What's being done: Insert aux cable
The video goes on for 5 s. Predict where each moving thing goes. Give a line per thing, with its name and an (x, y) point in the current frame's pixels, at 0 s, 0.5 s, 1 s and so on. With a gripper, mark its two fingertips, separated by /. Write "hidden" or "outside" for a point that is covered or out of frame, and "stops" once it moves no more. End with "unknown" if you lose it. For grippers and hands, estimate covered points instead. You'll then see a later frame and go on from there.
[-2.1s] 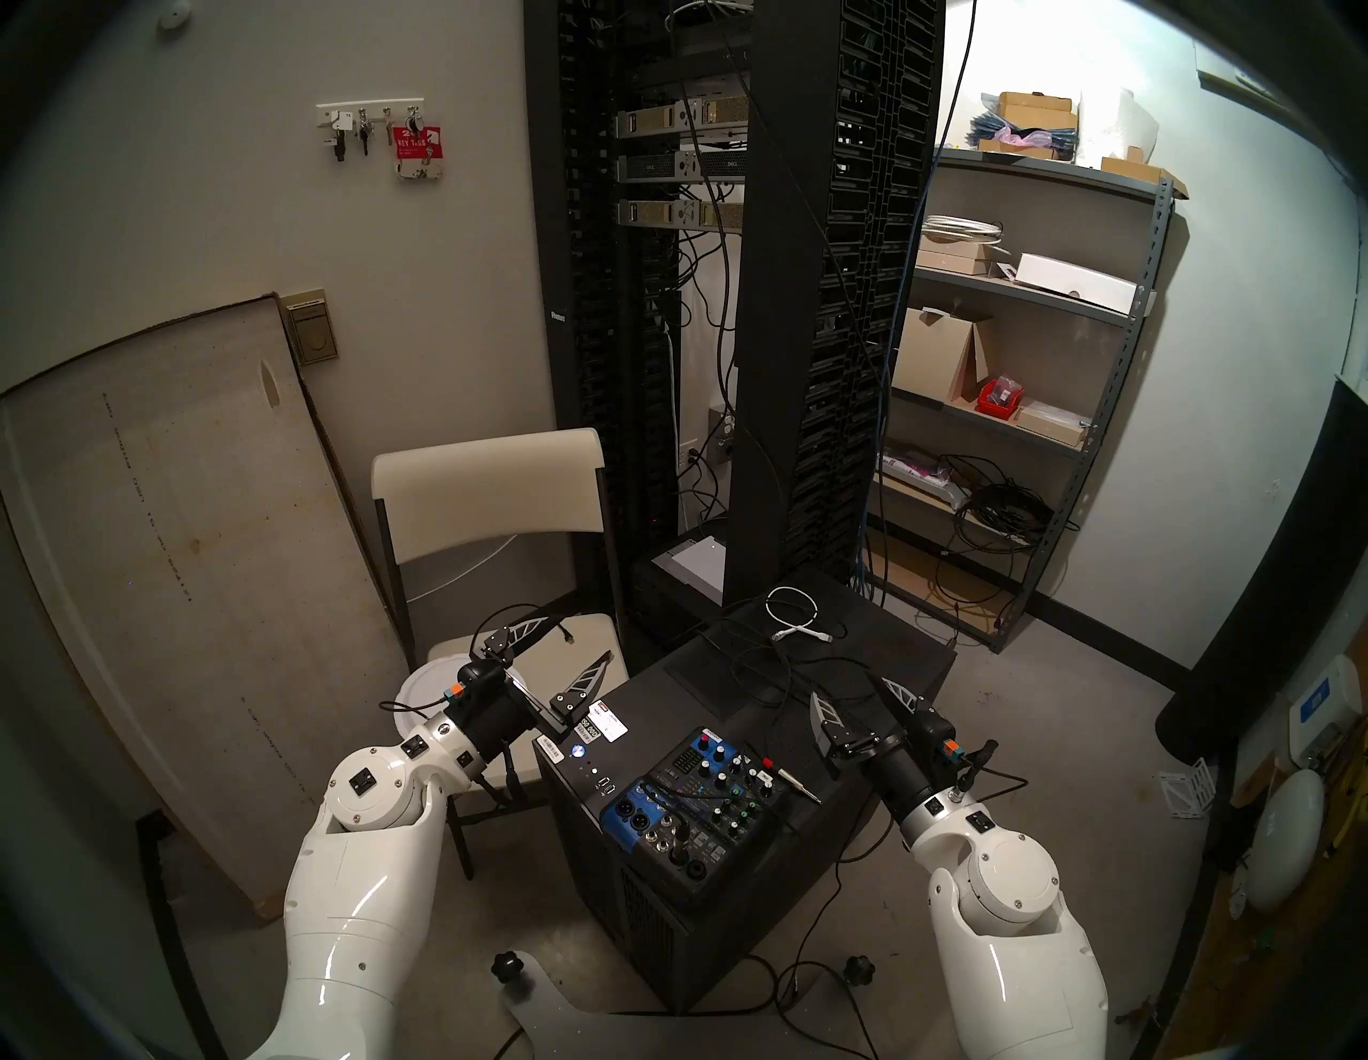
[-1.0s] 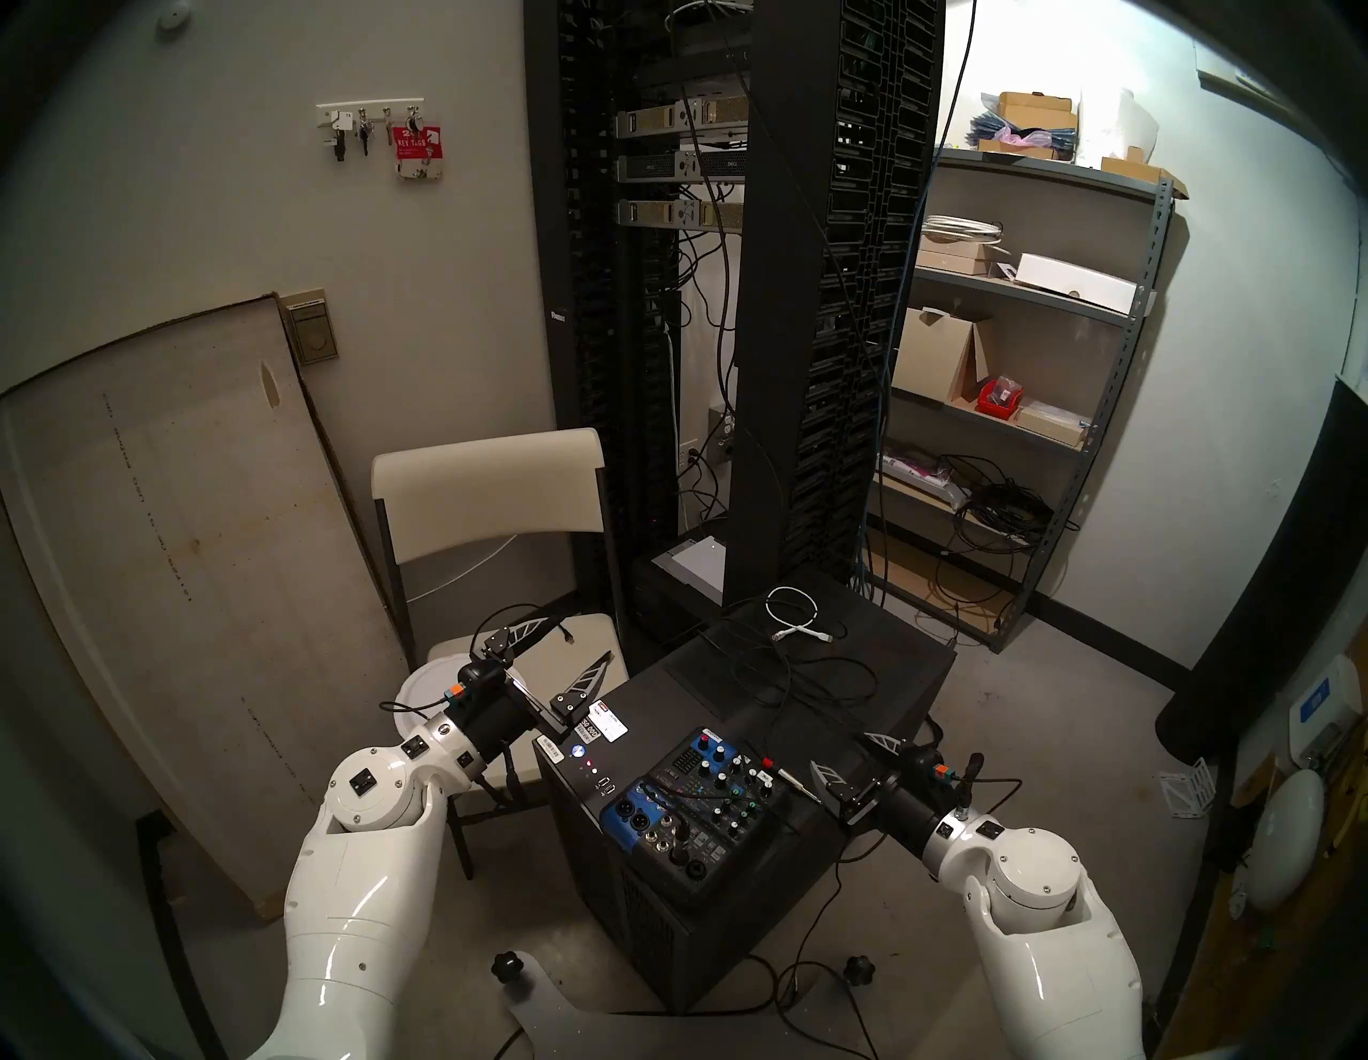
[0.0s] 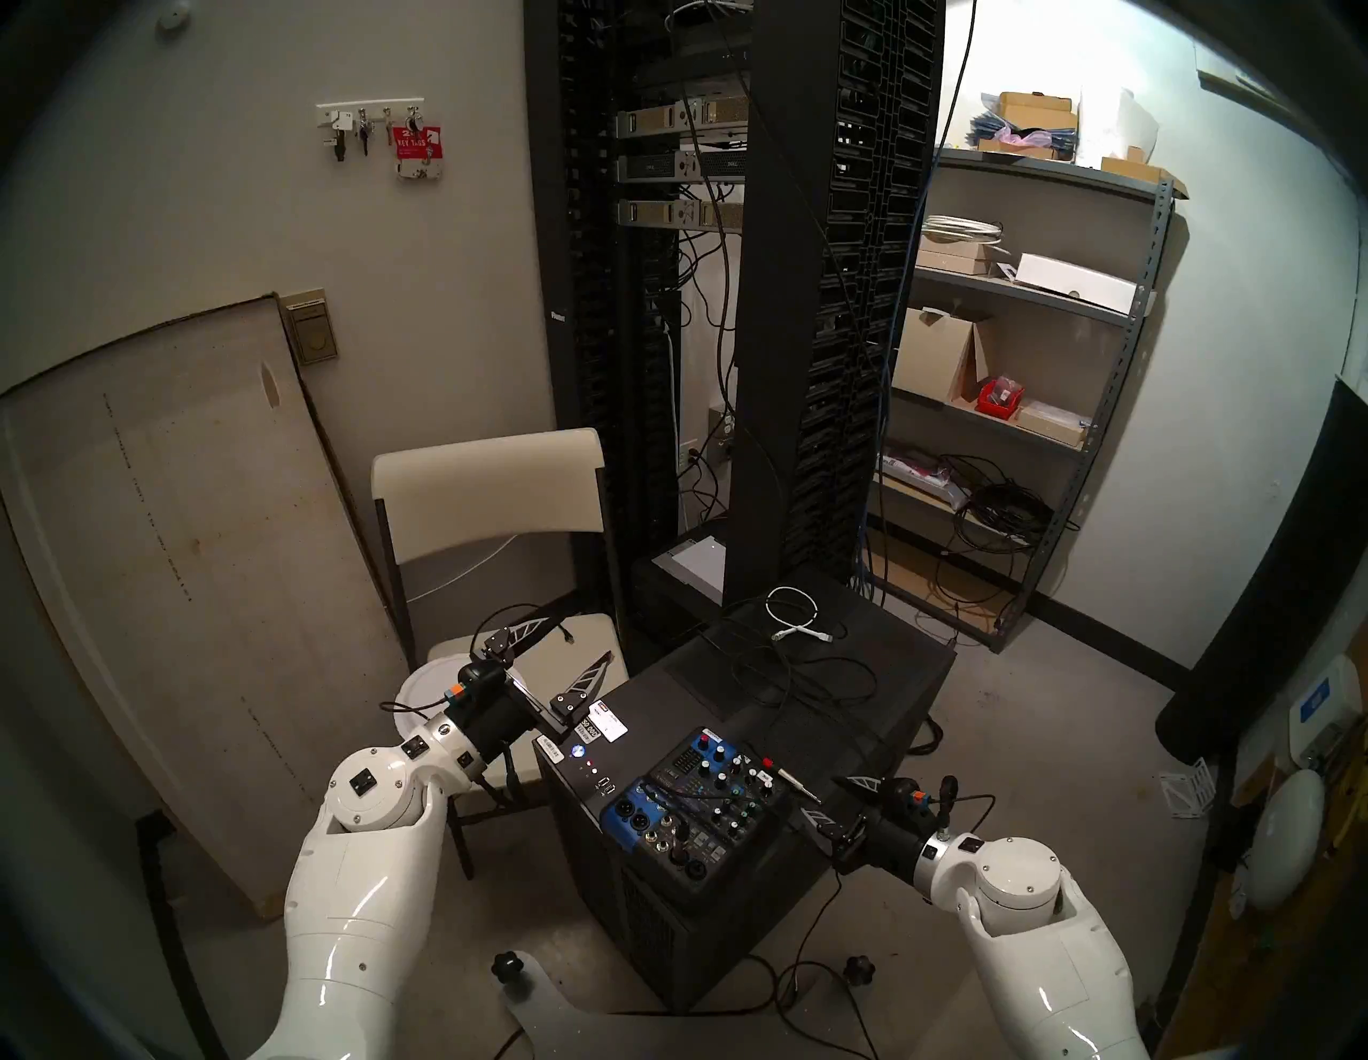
black aux cable with metal plug: (827, 718) (827, 718) (827, 718) (828, 715) (829, 711) (828, 707) (827, 706) (834, 701) (843, 697) stops
robot's left gripper: (562, 617)/(607, 651) (562, 617)/(607, 651) (562, 617)/(607, 651) (562, 617)/(607, 651) (562, 617)/(607, 651) (591, 623)/(633, 660) (638, 634)/(673, 668) (668, 640)/(701, 672) stops
robot's right gripper: (834, 777)/(795, 803) (822, 778)/(789, 802) (812, 774)/(793, 789) (806, 777)/(795, 785) (813, 768)/(812, 769) (811, 750)/(809, 752) (799, 754)/(797, 755) (851, 730)/(849, 731) (873, 703)/(871, 704) (897, 695)/(895, 695) (915, 693)/(913, 693)

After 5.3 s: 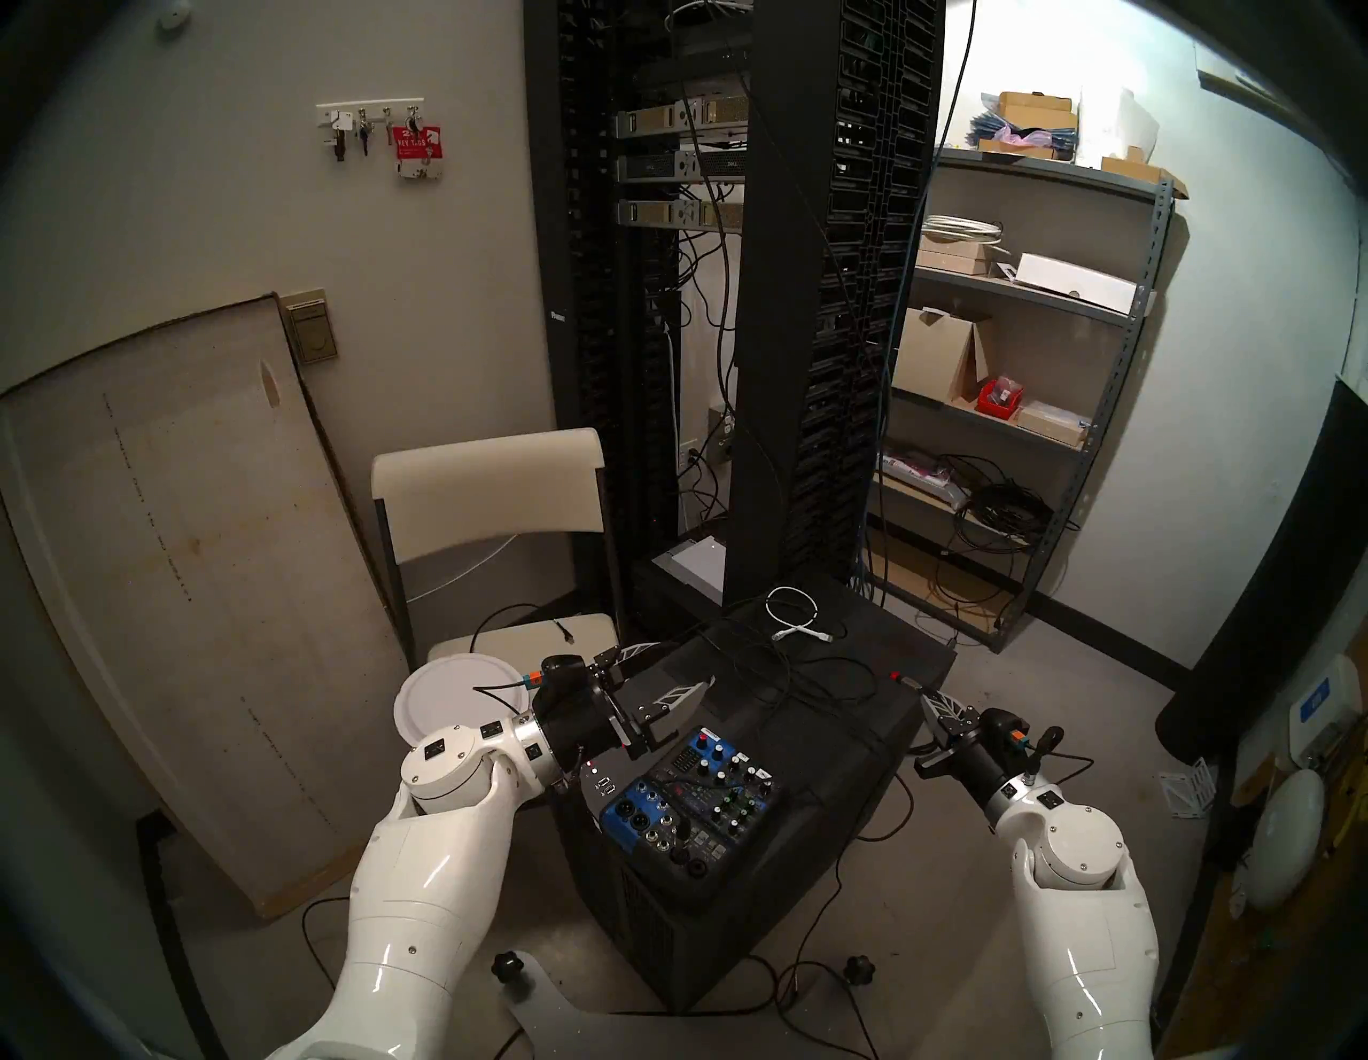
black aux cable with metal plug: (853, 697) (848, 693) (842, 691) (833, 694) (823, 696) (817, 693) (813, 692) (807, 698) stops
robot's left gripper: (675, 643)/(708, 674) (674, 643)/(707, 674) (676, 648)/(707, 677) (678, 658)/(700, 674) (696, 668)/(710, 673) (727, 677)/(739, 680) (731, 686)/(742, 684) (723, 675)/(735, 672) stops
robot's right gripper: (923, 689)/(921, 690) (919, 644)/(917, 644) (861, 675)/(860, 676) (821, 716)/(818, 716) (809, 713)/(807, 714) (803, 694)/(801, 695) (785, 693)/(783, 694) (766, 718)/(764, 719) (759, 710)/(757, 711) (749, 704)/(747, 705) (745, 702)/(744, 703)

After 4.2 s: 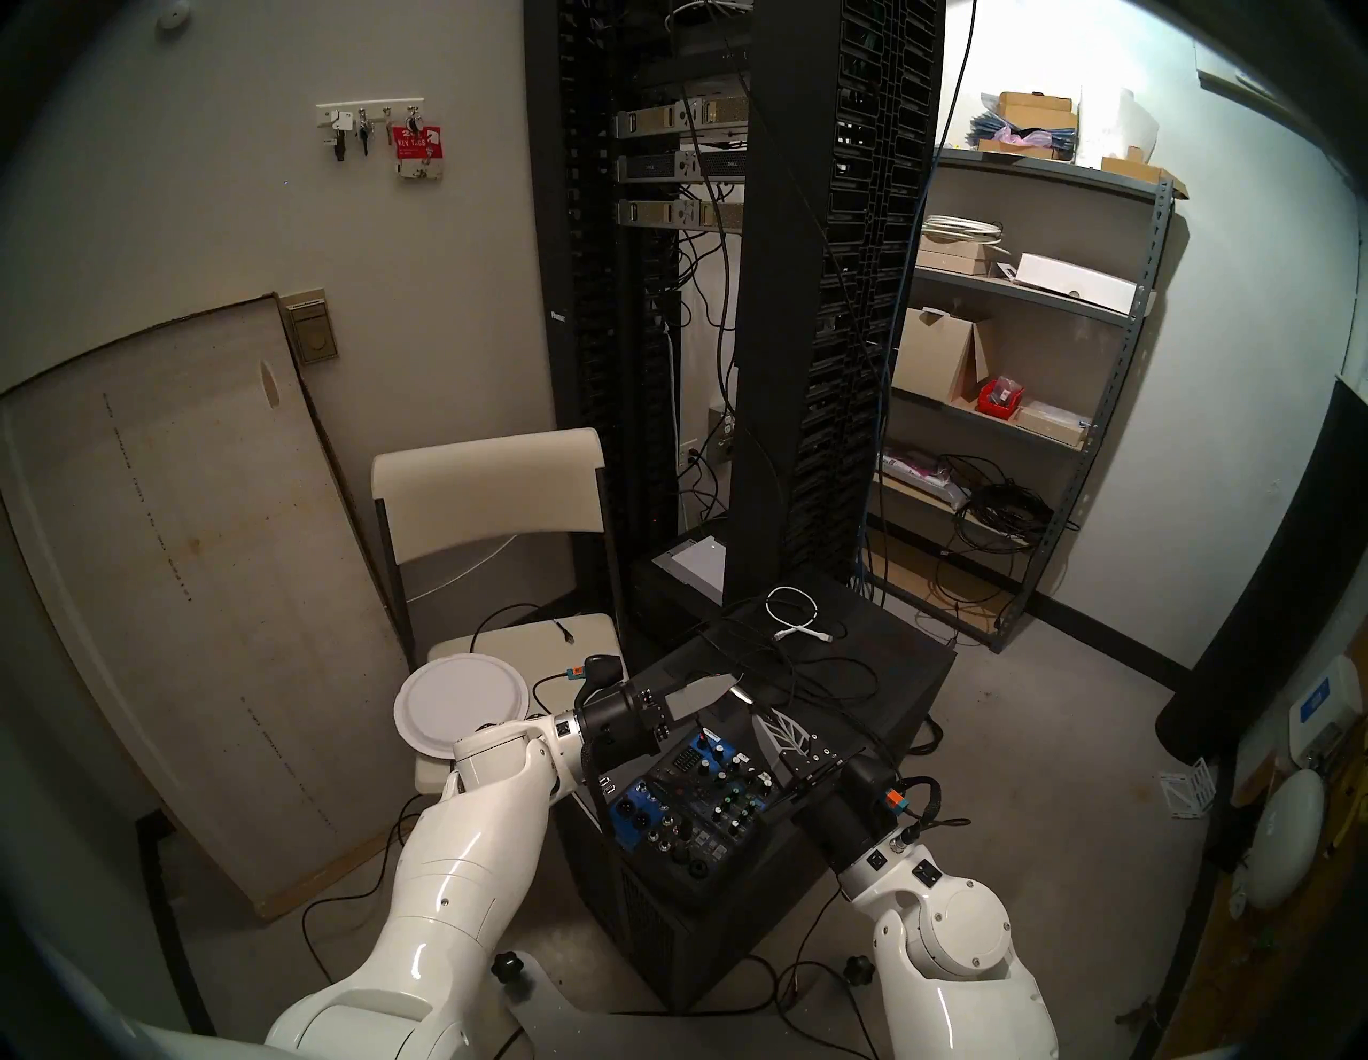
robot's left gripper: (726, 676)/(738, 672) (723, 675)/(734, 671) (721, 670)/(726, 668) (724, 667)/(726, 666) (724, 667)/(726, 667) (724, 665)/(726, 667) (727, 670)/(728, 674) (736, 704)/(737, 711) (725, 726)/(726, 734) (738, 726)/(739, 735) (740, 749)/(740, 758)
robot's right gripper: (756, 706)/(754, 707) (748, 703)/(746, 704) (745, 705)/(742, 706) (740, 718)/(738, 719) (741, 725)/(734, 729) (782, 732)/(758, 746) (819, 716)/(771, 742) (816, 706)/(772, 732) (801, 715)/(774, 735) (787, 731)/(769, 747) (769, 715)/(740, 744)

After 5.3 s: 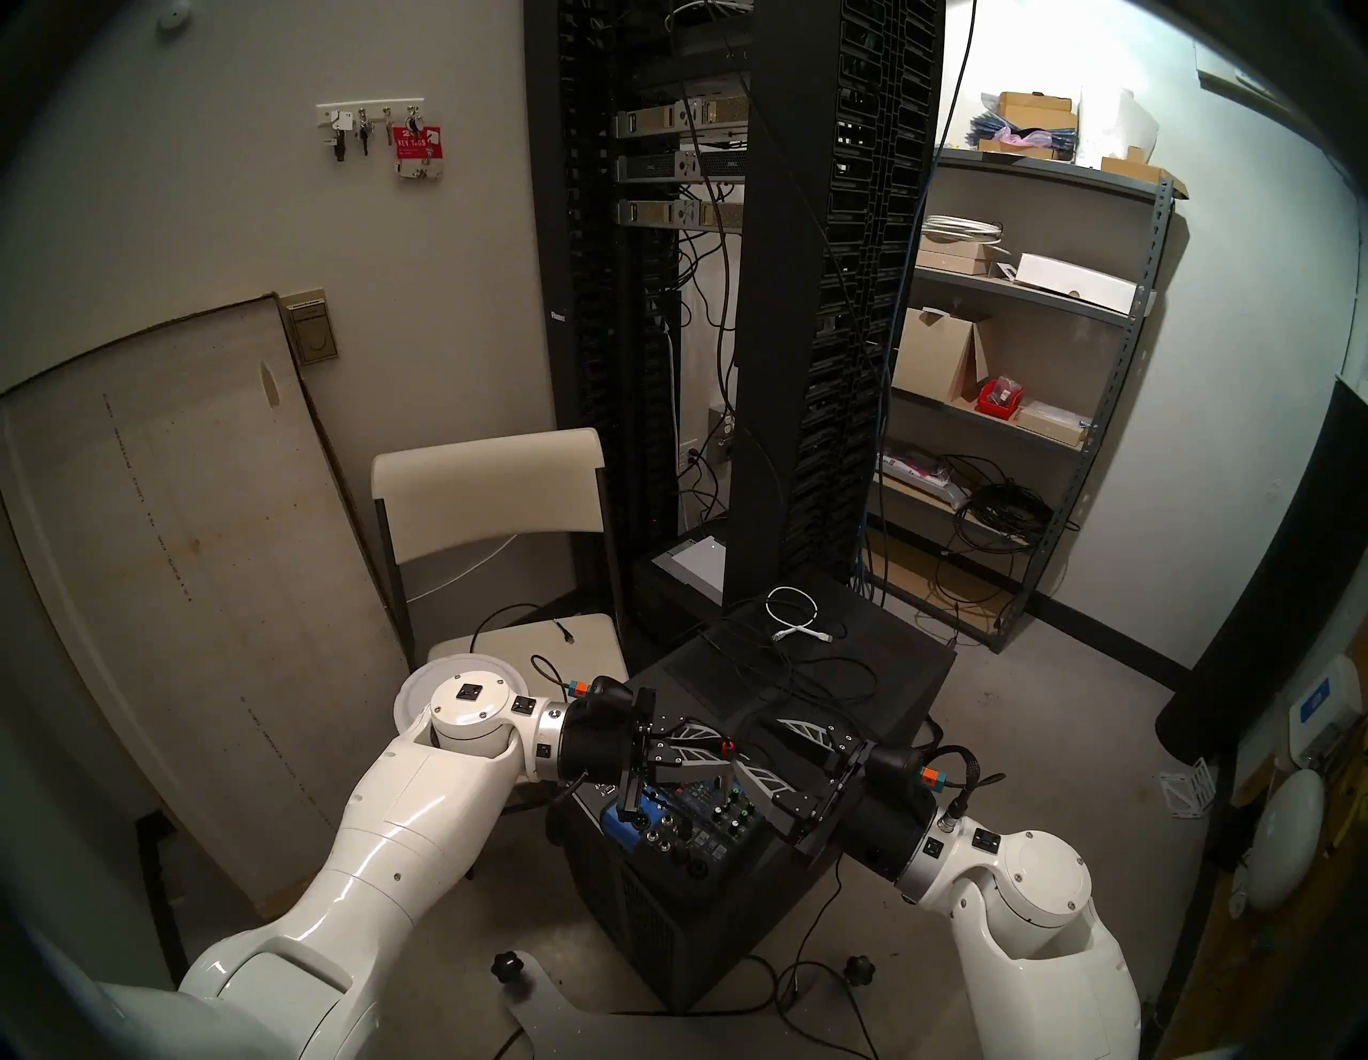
robot's left gripper: (739, 748)/(740, 757) (742, 749)/(742, 758) (746, 752)/(746, 761) (742, 753)/(742, 762) (741, 760)/(741, 769) (742, 761)/(742, 770) (745, 751)/(745, 767) (744, 733)/(744, 772) (737, 717)/(737, 774) (725, 713)/(724, 777) (686, 668)/(698, 725)
robot's right gripper: (760, 720)/(730, 752) (751, 738)/(722, 772) (744, 737)/(717, 768) (736, 738)/(717, 760) (732, 745)/(714, 768) (726, 755)/(724, 757) (733, 744)/(732, 746) (751, 728)/(750, 730) (775, 713)/(773, 714) (792, 715)/(791, 716) (781, 734)/(779, 735)

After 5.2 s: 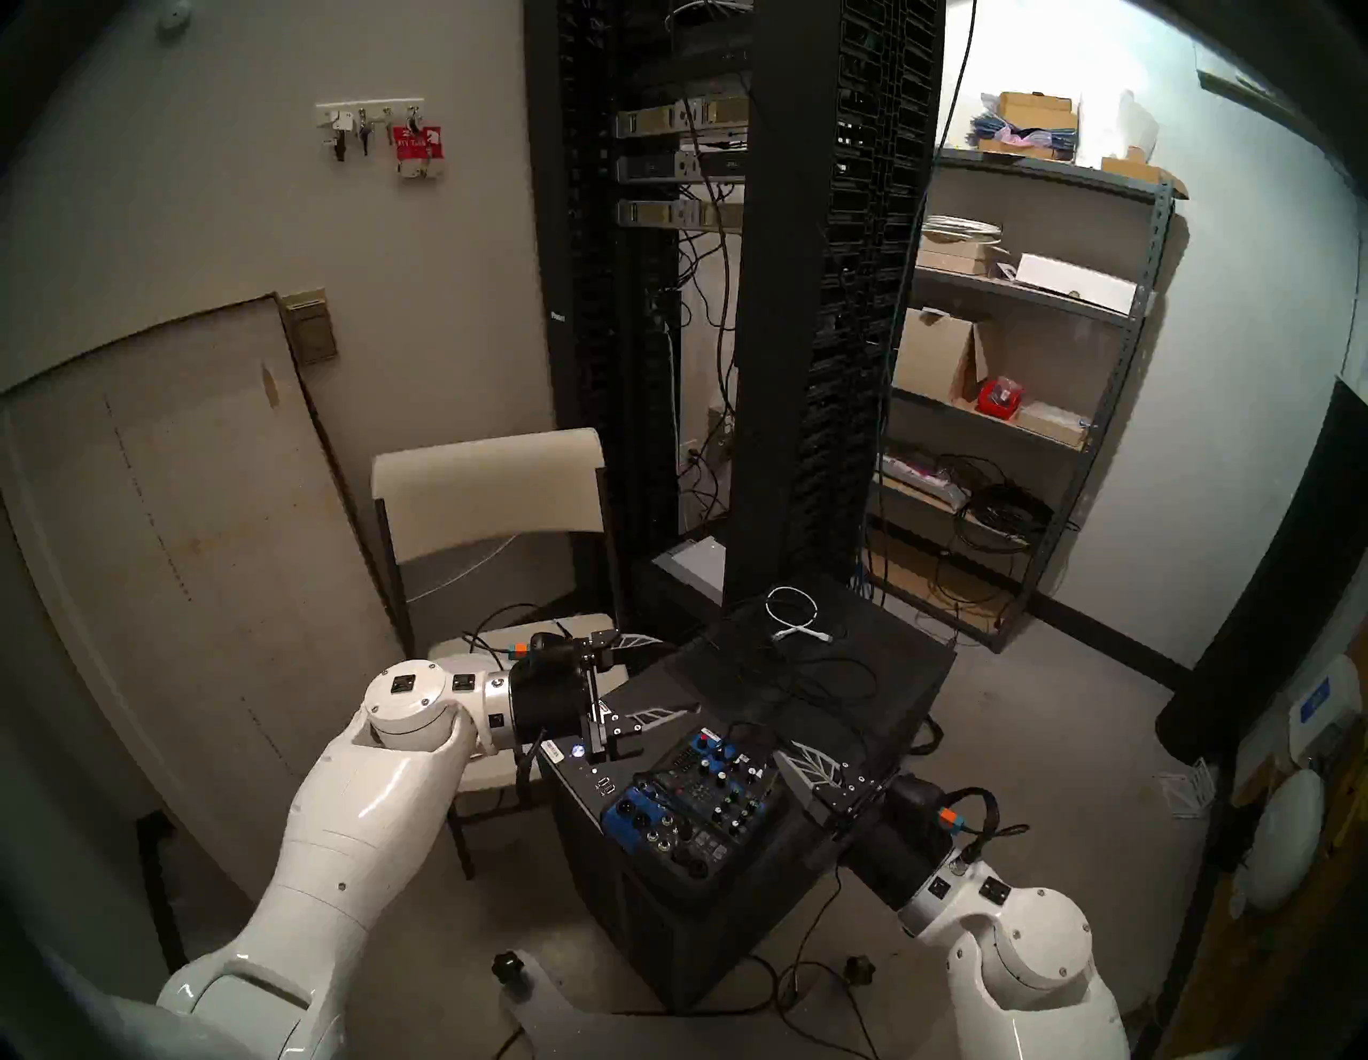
robot's left gripper: (675, 645)/(694, 698) (647, 622)/(676, 669) (645, 604)/(678, 649) (645, 593)/(680, 637) (644, 589)/(680, 632) stops
robot's right gripper: (777, 742)/(775, 744) (767, 768)/(765, 770) (747, 789)/(745, 790) (736, 803)/(734, 805) (721, 821)/(718, 822) (715, 816)/(713, 817) (716, 806)/(714, 808) (716, 811)/(714, 813) (716, 816)/(714, 818) (715, 819)/(713, 820) (709, 829)/(707, 831)

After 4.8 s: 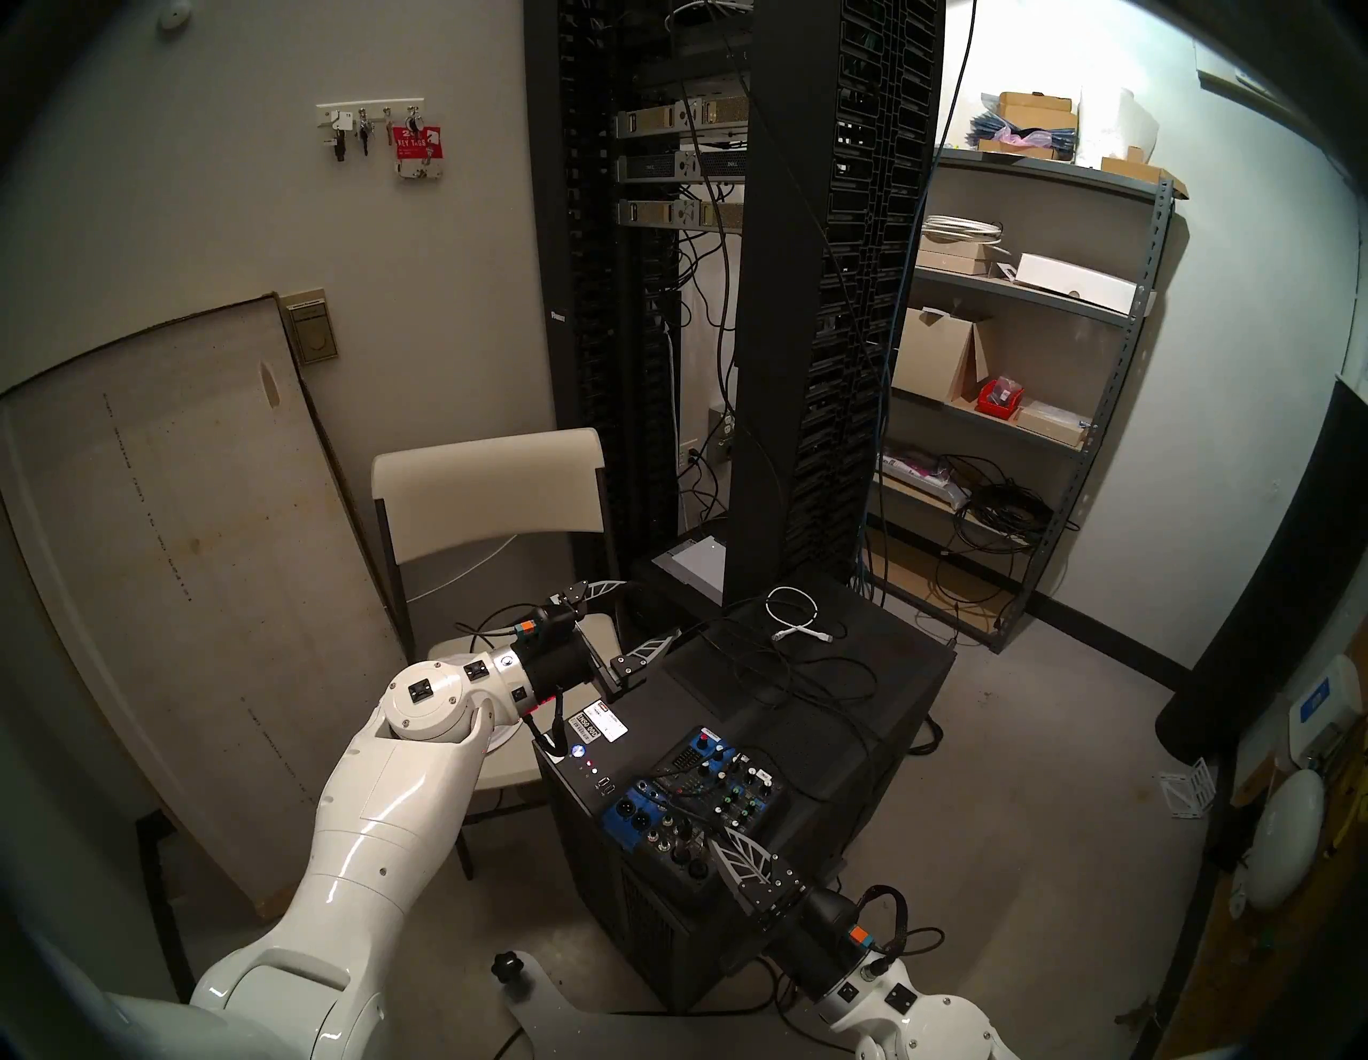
robot's left gripper: (639, 584)/(674, 626) (639, 584)/(674, 627) (639, 584)/(674, 627) (639, 584)/(673, 627) (637, 583)/(672, 626) (636, 583)/(671, 626) (637, 584)/(672, 627) (657, 619)/(682, 668) (683, 677)/(701, 731) (675, 700)/(688, 763) (657, 715)/(665, 784)

